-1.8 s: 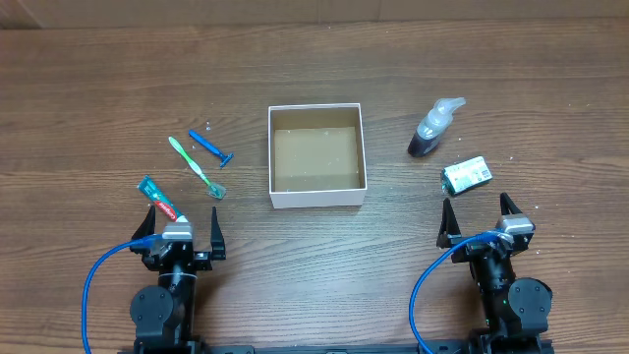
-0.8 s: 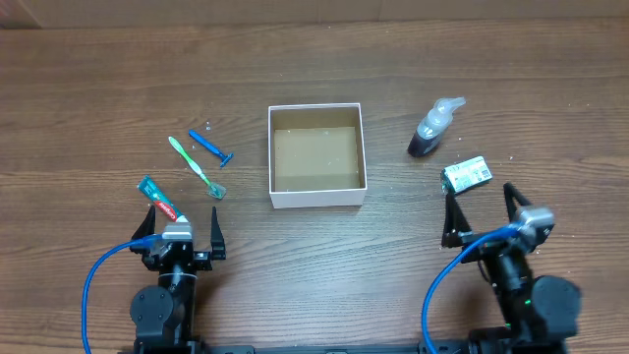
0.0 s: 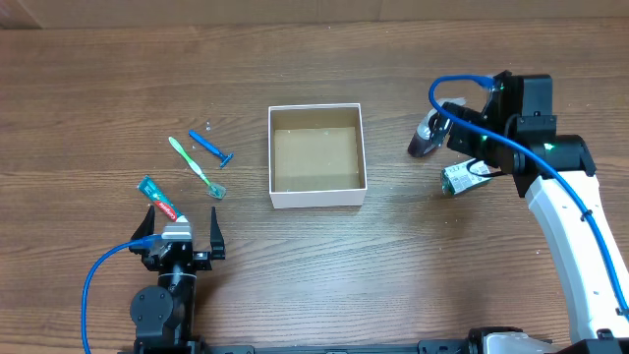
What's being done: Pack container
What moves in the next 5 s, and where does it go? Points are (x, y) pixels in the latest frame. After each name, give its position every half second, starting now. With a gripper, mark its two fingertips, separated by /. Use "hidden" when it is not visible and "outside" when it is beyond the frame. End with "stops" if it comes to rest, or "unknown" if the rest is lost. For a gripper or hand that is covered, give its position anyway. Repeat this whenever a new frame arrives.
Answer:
clear pump bottle with dark liquid: (432, 128) (432, 128) (437, 133) (375, 133) (306, 134) (288, 136) stops
robot's right gripper: (432, 120)/(477, 137) (425, 102)/(465, 110) (432, 102)/(448, 105) (360, 87)/(375, 81) (274, 115)/(285, 105) (259, 112)/(269, 103) (259, 113)/(272, 101) (256, 101)/(288, 77) (398, 48)/(444, 58) (470, 125)/(506, 152) (455, 167)/(483, 194)

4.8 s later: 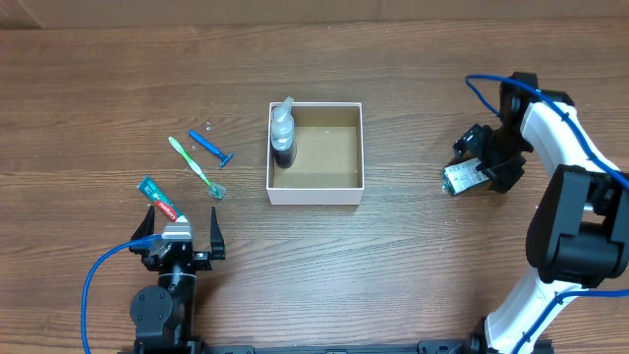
green and white soap packet: (467, 175) (468, 176) (422, 88) (331, 123) (329, 135) (318, 142) (313, 145) stops
robot's right gripper: (460, 159)/(489, 187) (461, 169)/(473, 182) (413, 87)/(425, 93) (325, 117)/(343, 116) (319, 135)/(336, 135) (307, 136)/(336, 136) (322, 110)/(357, 110) (395, 150)/(429, 156) (378, 168)/(411, 173) (368, 169)/(402, 175) (445, 124)/(487, 146)

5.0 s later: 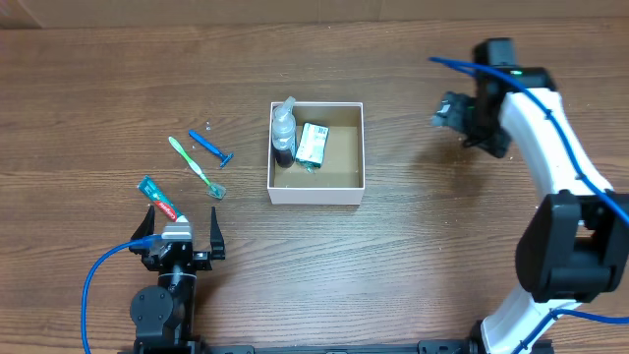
small Colgate toothpaste tube: (163, 202) (163, 202) (163, 202) (163, 202) (163, 202) (163, 202) (164, 202) (207, 189) (306, 156) (353, 150) (322, 182)
robot's left gripper: (156, 208)/(212, 207) (156, 208)/(211, 207) (161, 189)/(219, 195) (199, 153)/(247, 159) (172, 198)/(208, 162) (160, 223)/(185, 185) (170, 205)/(173, 201) (164, 180)/(169, 176) (282, 99)/(287, 101) (332, 120)/(333, 124) (317, 108)/(327, 129)
robot's right gripper: (445, 124)/(487, 146) (488, 123)/(527, 152) stops

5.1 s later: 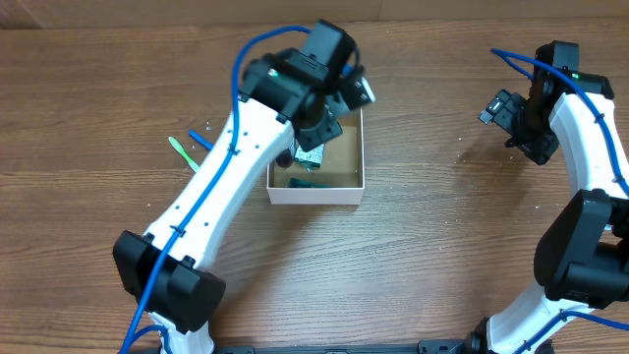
green toothbrush: (198, 169) (198, 169) (198, 169) (198, 169) (194, 173) (193, 178) (194, 164) (195, 143) (196, 122) (228, 133) (271, 156)
robot's left gripper: (308, 102)/(324, 129) (169, 127)/(213, 107) (190, 183)/(221, 158) (184, 173)/(206, 155) (187, 171)/(198, 162) (188, 157)/(193, 153) (180, 145)/(195, 136) (194, 172)/(206, 165) (194, 135)/(194, 135) (341, 102)/(341, 102) (329, 154)/(329, 155)

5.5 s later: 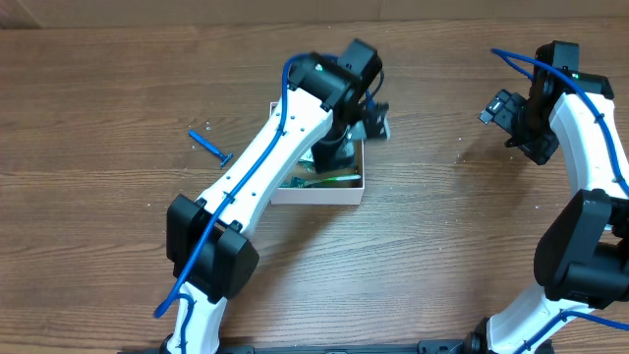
blue disposable razor: (210, 148) (210, 148) (210, 148) (219, 148) (261, 148) (303, 148) (325, 155) (318, 170) stops
robot's left gripper: (328, 129)/(338, 165) (155, 76)/(203, 57) (200, 152)/(233, 125) (207, 153)/(218, 145) (207, 108)/(208, 108) (329, 128)/(329, 128) (321, 160)/(321, 160) (327, 117)/(335, 148) (183, 56)/(243, 60) (168, 39)/(230, 41) (127, 84)/(198, 84)

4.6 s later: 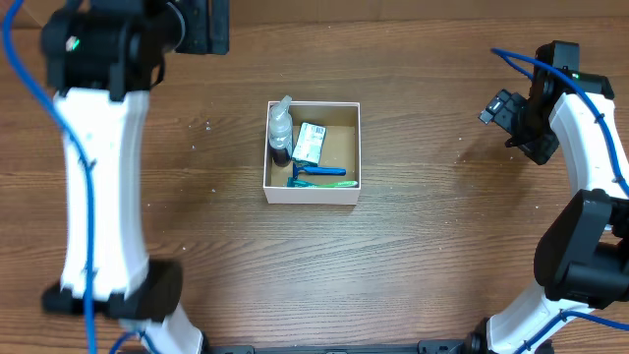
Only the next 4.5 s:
robot's left gripper: (153, 10)/(220, 12) (133, 123)/(202, 125) (154, 199)/(209, 195) (157, 210)/(209, 205) stops
robot's right gripper: (488, 122)/(527, 152) (488, 122)/(527, 151) (488, 122)/(527, 151) (488, 122)/(527, 151) (488, 121)/(527, 150) (571, 121)/(626, 155) (485, 168)/(551, 155) (456, 192)/(512, 182) (444, 199)/(495, 192) (442, 201)/(492, 195)

